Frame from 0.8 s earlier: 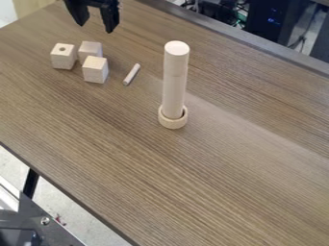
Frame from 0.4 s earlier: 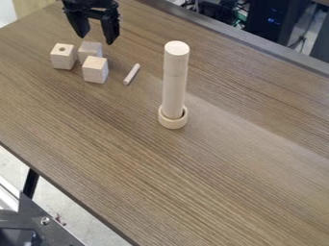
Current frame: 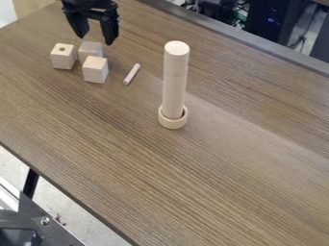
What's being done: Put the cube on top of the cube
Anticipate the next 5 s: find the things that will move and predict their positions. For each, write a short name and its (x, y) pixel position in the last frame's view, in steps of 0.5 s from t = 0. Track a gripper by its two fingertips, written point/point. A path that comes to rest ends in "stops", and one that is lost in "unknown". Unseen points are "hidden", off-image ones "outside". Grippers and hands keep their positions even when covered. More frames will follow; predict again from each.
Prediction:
plain wooden cube: (90, 53) (89, 53) (89, 54) (92, 55) (97, 54) (98, 33) (92, 37) (91, 45) (91, 52) (90, 58) (90, 58)
wooden cube with hole: (63, 56) (63, 58) (62, 60) (60, 63) stops
black robot gripper: (82, 37)/(109, 45) (77, 48)/(104, 54) (76, 56)/(102, 61) (82, 61)/(104, 64) (84, 61)/(107, 64) (84, 40)/(105, 43) (78, 43)/(98, 48) (77, 50)/(98, 56) (77, 57)/(97, 63) (76, 62)/(97, 69) (75, 60)/(99, 68)

